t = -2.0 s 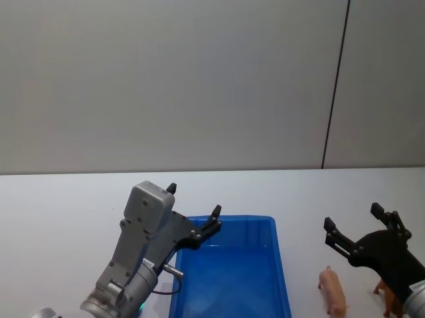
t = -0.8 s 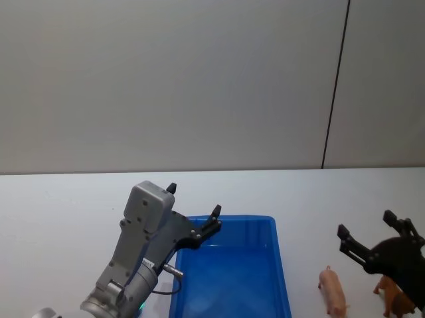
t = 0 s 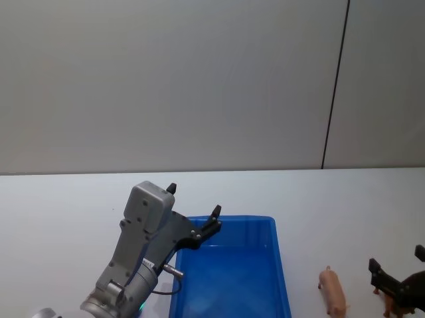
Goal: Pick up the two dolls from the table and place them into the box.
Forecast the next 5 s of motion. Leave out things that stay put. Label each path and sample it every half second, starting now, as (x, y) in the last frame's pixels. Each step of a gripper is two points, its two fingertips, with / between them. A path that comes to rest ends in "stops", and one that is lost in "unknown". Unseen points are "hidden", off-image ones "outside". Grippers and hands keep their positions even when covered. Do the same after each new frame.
brown toy lion: (395, 297) (395, 297) (395, 297) (392, 286) (379, 273) (326, 253) (274, 234) (252, 258) (230, 283) (213, 303) (213, 303)
robot's right gripper: (371, 263)/(415, 250) (375, 285)/(418, 273) (378, 297)/(414, 287) (388, 297)/(406, 293) (377, 271)/(395, 266) (332, 235)/(349, 227) (268, 236)/(285, 226) (245, 252)/(276, 231) (276, 251)/(313, 229) (309, 262)/(349, 244) (323, 289)/(363, 274)

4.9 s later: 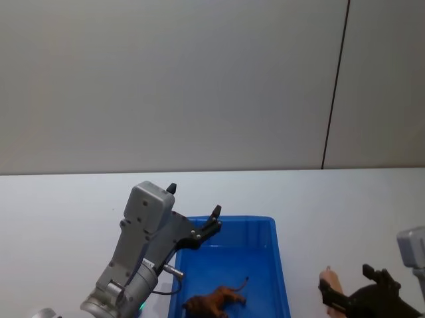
pink toy pig: (333, 293) (333, 293) (333, 293) (331, 272) (311, 230) (246, 270) (214, 267) (207, 266) stops
robot's left gripper: (172, 186)/(215, 207) (172, 186)/(215, 207) (172, 186)/(215, 207) (172, 186)/(215, 207) (172, 186)/(215, 207) (172, 186)/(215, 207) (172, 186)/(215, 207) (172, 186)/(215, 207) (159, 193)/(202, 213) (117, 231)/(161, 247) (98, 272)/(141, 287)
robot's right gripper: (322, 284)/(362, 269) (320, 303)/(359, 289) (321, 302)/(347, 293) (326, 283)/(340, 278) (305, 239)/(320, 233) (255, 232)/(274, 222) (244, 241)/(278, 221) (282, 245)/(318, 225) (303, 247)/(339, 229) (309, 248)/(345, 230) (310, 248)/(347, 230)

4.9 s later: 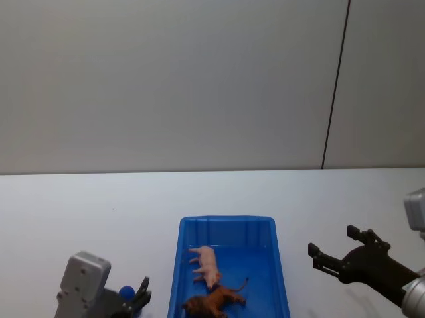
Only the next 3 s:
blue rubber duck: (127, 303) (127, 303) (127, 303) (136, 277) (145, 251) (192, 263) (252, 302)
robot's left gripper: (100, 264)/(144, 280) (103, 286)/(145, 301) (118, 288)/(151, 300) (130, 282)/(144, 288) (145, 238)/(154, 242) (184, 203)/(202, 211) (204, 182)/(241, 201)

